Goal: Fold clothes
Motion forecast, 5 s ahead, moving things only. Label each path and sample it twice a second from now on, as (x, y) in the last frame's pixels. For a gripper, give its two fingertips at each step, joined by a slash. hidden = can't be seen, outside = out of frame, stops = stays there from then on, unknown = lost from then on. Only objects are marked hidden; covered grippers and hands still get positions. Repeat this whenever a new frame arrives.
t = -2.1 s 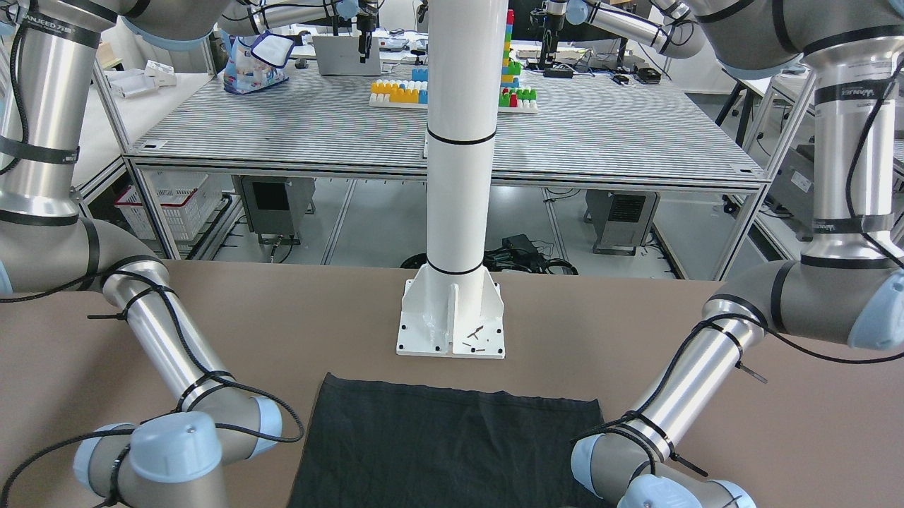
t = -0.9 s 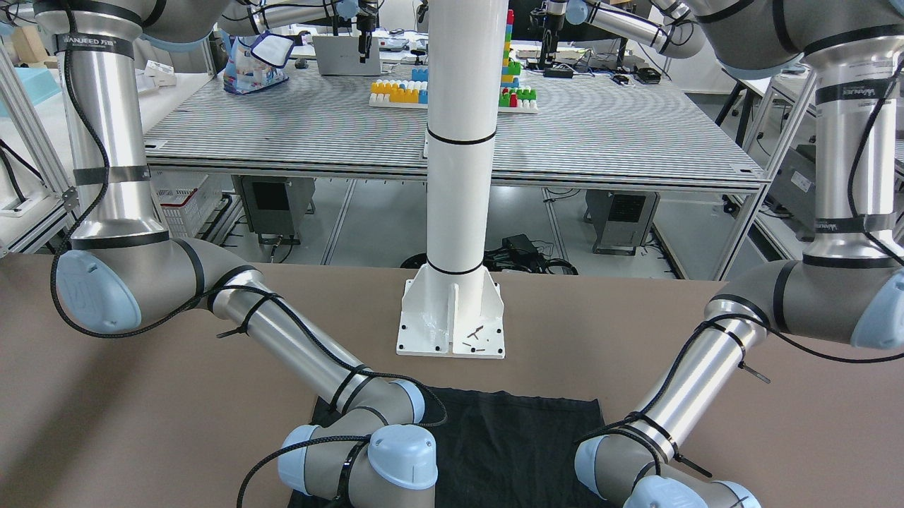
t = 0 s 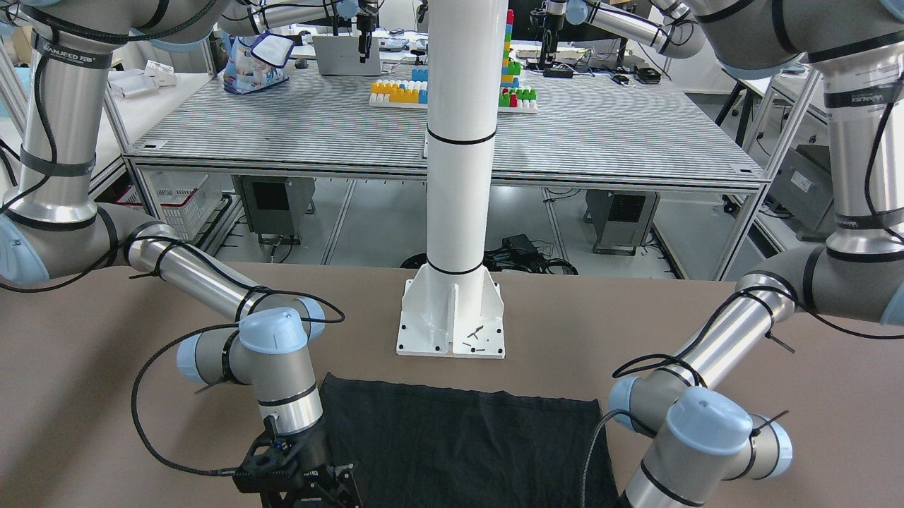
left gripper: outside outside outside (336, 372)/(369, 370) (328, 373)/(362, 371) (321, 374)/(356, 371) (316, 375)/(352, 372) (312, 376)/(348, 374) (313, 380)/(342, 376) (317, 384)/(336, 379) (322, 381)/(334, 377)
right gripper: outside outside outside (594, 403)/(623, 412) (592, 400)/(613, 408) (590, 398)/(603, 405) (591, 397)/(600, 403) (592, 397)/(597, 400) stops

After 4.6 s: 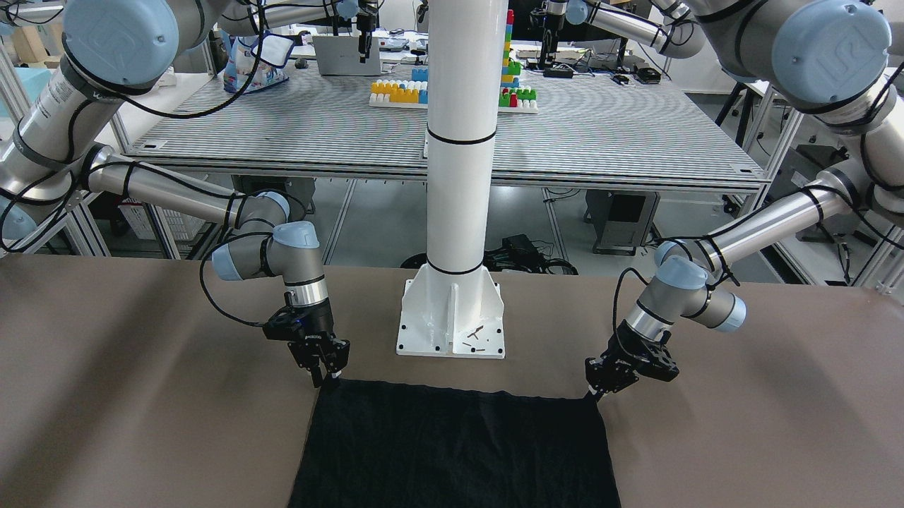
black cloth: (453, 454) (453, 454) (453, 455) (453, 456) (453, 456) (454, 442) (456, 442) (455, 454) (455, 465) (446, 477) (433, 489)
left gripper: (318, 385)/(335, 380) (324, 379)/(334, 376) (327, 374)/(332, 373) (310, 375)/(314, 373) (297, 372)/(301, 370) (312, 339)/(317, 336) (315, 340)/(320, 337) (303, 362)/(308, 359) (290, 384)/(296, 381) (277, 425)/(283, 422) (264, 473)/(270, 470)
right gripper: (590, 397)/(595, 399) (589, 395)/(593, 398) (588, 395)/(593, 398) (594, 405)/(599, 408) (600, 408)/(606, 411) (599, 361)/(605, 364) (599, 365)/(604, 367) (605, 397)/(611, 400) (612, 430)/(618, 433) outside outside

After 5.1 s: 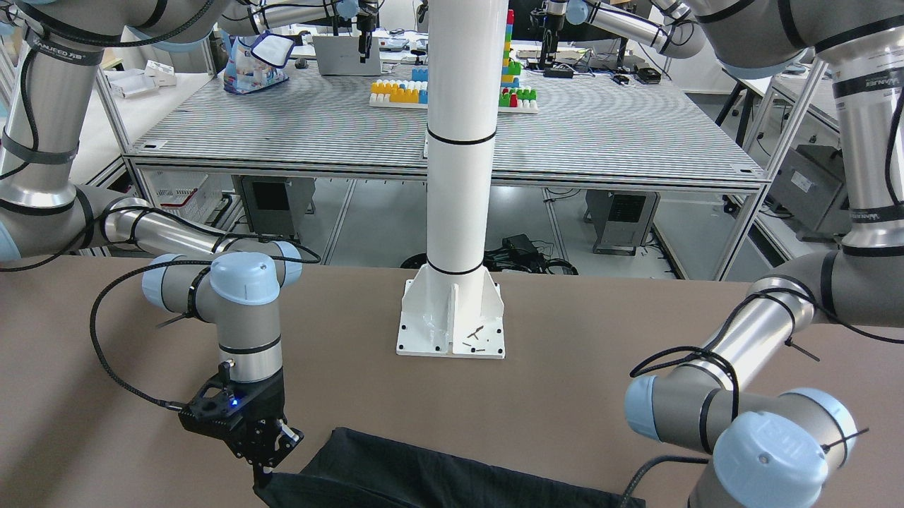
black cloth: (431, 491) (433, 492) (435, 492) (438, 492) (438, 492) (438, 492) (437, 492) (434, 490) (419, 486) (441, 492) (457, 495)
left gripper: (261, 483)/(267, 480) (249, 491)/(272, 489) (236, 499)/(277, 498) (223, 507)/(282, 507) (226, 507)/(286, 507) stops

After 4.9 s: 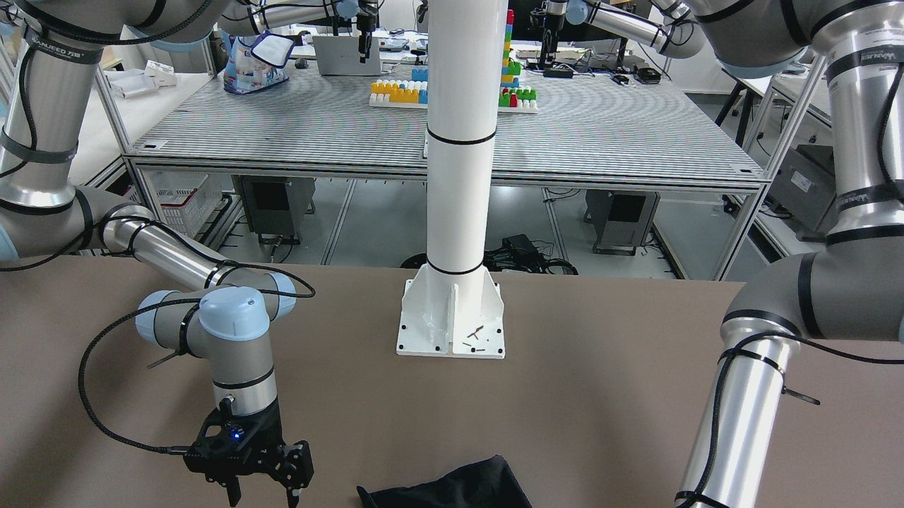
black cloth: (458, 495) (456, 495) (455, 495) (455, 495) (455, 495) (456, 491) (458, 485) (460, 479) (457, 475) stops
left gripper: (233, 505)/(292, 507) outside outside outside outside outside outside (369, 476)/(376, 471) (359, 472)/(370, 471) (355, 469)/(381, 470) (362, 471)/(413, 471)

